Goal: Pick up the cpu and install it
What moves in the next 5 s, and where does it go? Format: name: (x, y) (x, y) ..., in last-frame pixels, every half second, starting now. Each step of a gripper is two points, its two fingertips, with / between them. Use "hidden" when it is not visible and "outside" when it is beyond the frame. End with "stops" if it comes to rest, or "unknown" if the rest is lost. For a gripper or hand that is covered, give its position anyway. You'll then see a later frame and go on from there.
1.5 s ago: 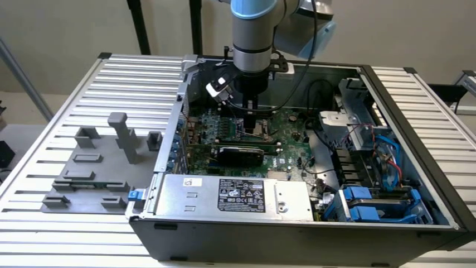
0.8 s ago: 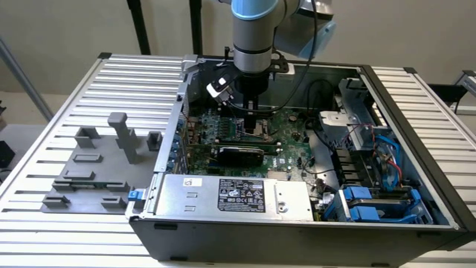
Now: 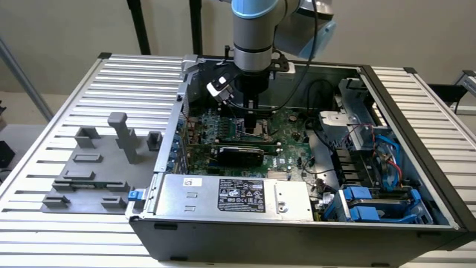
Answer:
gripper: (250, 131)/(250, 117) (250, 129)/(250, 115) (250, 129)/(250, 116) (250, 127)/(250, 120) (250, 125)/(250, 123) (250, 124)/(250, 124) (250, 124)/(250, 124) (250, 124)/(250, 124) (251, 124)/(251, 124) (256, 122)/(256, 122) (264, 116)/(264, 116)

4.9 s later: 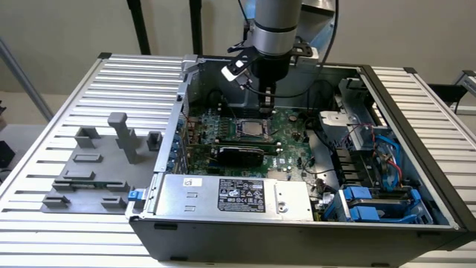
gripper: (262, 117)/(262, 117) (272, 112)/(272, 112) (282, 110)/(282, 110) (292, 110)/(291, 110) (301, 111)/(301, 111) (301, 114)/(301, 114) (300, 117)/(300, 117) (298, 120)/(298, 120) (293, 120)/(293, 120) (287, 119)/(287, 119) (280, 119)/(280, 118)

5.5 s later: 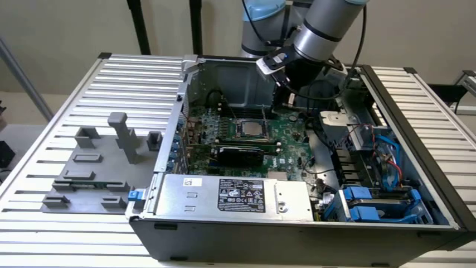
metal CPU socket load plate: (265, 119) (257, 125) (253, 129) stops
gripper: (272, 118)/(272, 118) (262, 118)/(262, 117) (252, 118)/(252, 118) (244, 120)/(244, 120) (235, 121)/(235, 121) (235, 121)/(235, 121) (235, 121)/(235, 121) (235, 121)/(235, 121) (229, 121)/(229, 121) (222, 121)/(222, 120) (221, 119)/(221, 119)

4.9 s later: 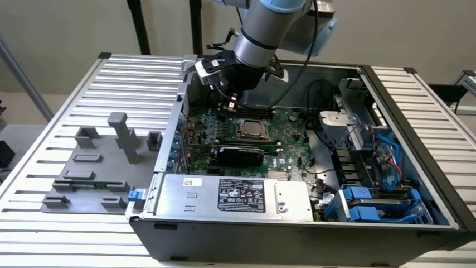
gripper: (221, 120)/(221, 120) (221, 118)/(221, 118) (220, 118)/(221, 118) (220, 118)/(220, 117) (220, 116)/(220, 116) (221, 115)/(221, 115) (221, 113)/(222, 113) (222, 109)/(222, 109) (222, 105)/(222, 105) stops

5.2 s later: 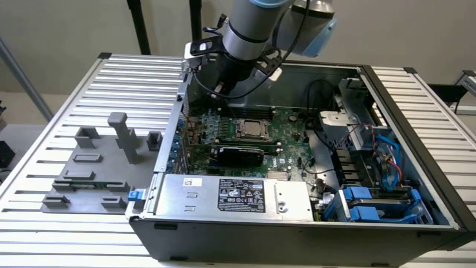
thin metal socket lever: (231, 111) (231, 111) (232, 111) (232, 110) (233, 110) (234, 110) (237, 110) (241, 111) stops
gripper: (218, 105)/(218, 105) (218, 101)/(219, 101) (219, 100)/(219, 100) (220, 100)/(220, 100) (221, 101)/(221, 100) (224, 100)/(224, 100) (229, 100)/(229, 100) (238, 101)/(238, 101) (243, 102)/(243, 102) (242, 104)/(242, 103) (237, 105)/(237, 105)

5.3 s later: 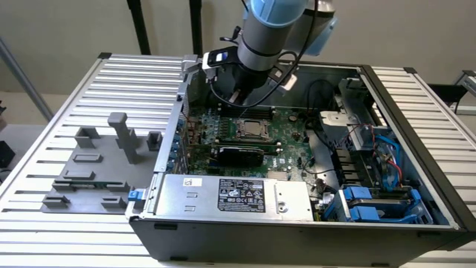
gripper: (238, 106)/(238, 106) (238, 106)/(238, 106) (237, 108)/(238, 108) (237, 111)/(237, 111) (237, 112)/(237, 112) (238, 113)/(238, 113) (241, 114)/(241, 114) (245, 114)/(245, 114) (246, 114)/(246, 114) stops

